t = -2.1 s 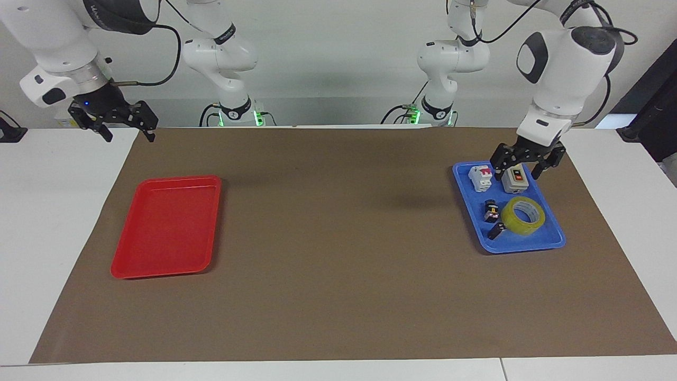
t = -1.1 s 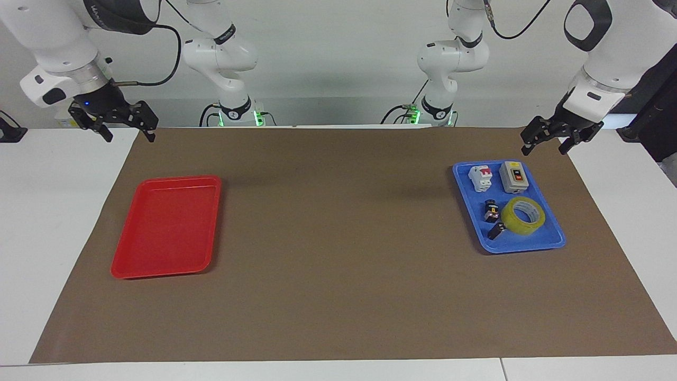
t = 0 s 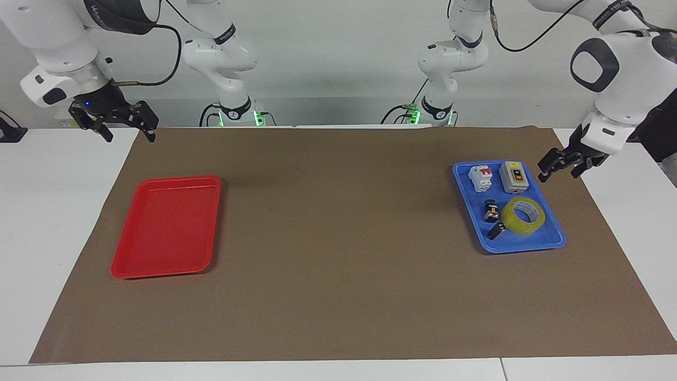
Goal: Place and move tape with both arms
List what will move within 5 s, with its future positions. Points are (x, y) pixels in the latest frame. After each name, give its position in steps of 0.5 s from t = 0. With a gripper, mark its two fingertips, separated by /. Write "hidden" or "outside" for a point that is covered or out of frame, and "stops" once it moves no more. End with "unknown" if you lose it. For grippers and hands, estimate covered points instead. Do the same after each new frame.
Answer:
yellow tape roll: (524, 216) (524, 216) (524, 216) (524, 216) (522, 213) (508, 204) (484, 193) (394, 209) (346, 215) stops
robot's left gripper: (544, 178)/(575, 174) (540, 204)/(565, 198) (532, 210)/(555, 202) (525, 212)/(546, 205) (528, 212)/(533, 209) (546, 193)/(551, 191) (495, 194)/(501, 193) (404, 207)/(410, 206) (357, 215)/(363, 214) (357, 213)/(377, 209) (437, 192)/(467, 187)
robot's right gripper: (111, 139)/(151, 139) (111, 139)/(151, 139) (111, 139)/(151, 139) (111, 139)/(151, 139) (111, 139)/(151, 139) (111, 139)/(151, 139) (111, 139)/(151, 139) (111, 139)/(151, 139) (111, 139)/(151, 139) (112, 139)/(152, 139) (203, 158)/(241, 155)

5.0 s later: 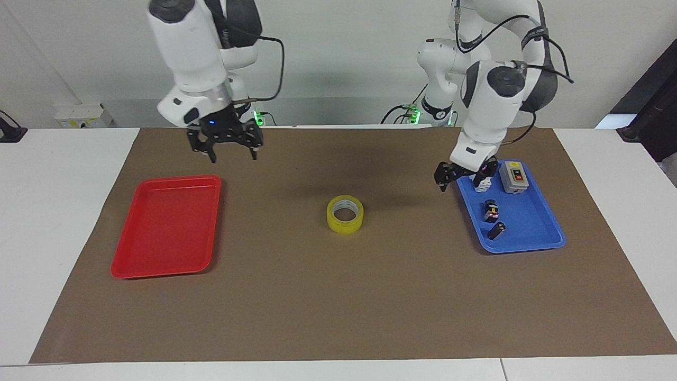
yellow tape roll: (345, 215) (345, 215) (345, 215) (345, 215) (342, 214) (302, 214) (212, 215) (171, 217) stops
robot's left gripper: (444, 190)/(474, 186) (515, 161)/(548, 158) (537, 143)/(572, 141) (525, 144)/(560, 143) (525, 136)/(561, 136) stops
robot's right gripper: (217, 161)/(255, 158) (314, 210)/(344, 206) (311, 223)/(340, 220) (312, 219)/(340, 215) (320, 219)/(334, 217) (306, 219)/(313, 218) (190, 222)/(198, 221) (150, 226)/(158, 223) (146, 223)/(163, 218) (125, 193)/(162, 185) (114, 146)/(154, 140)

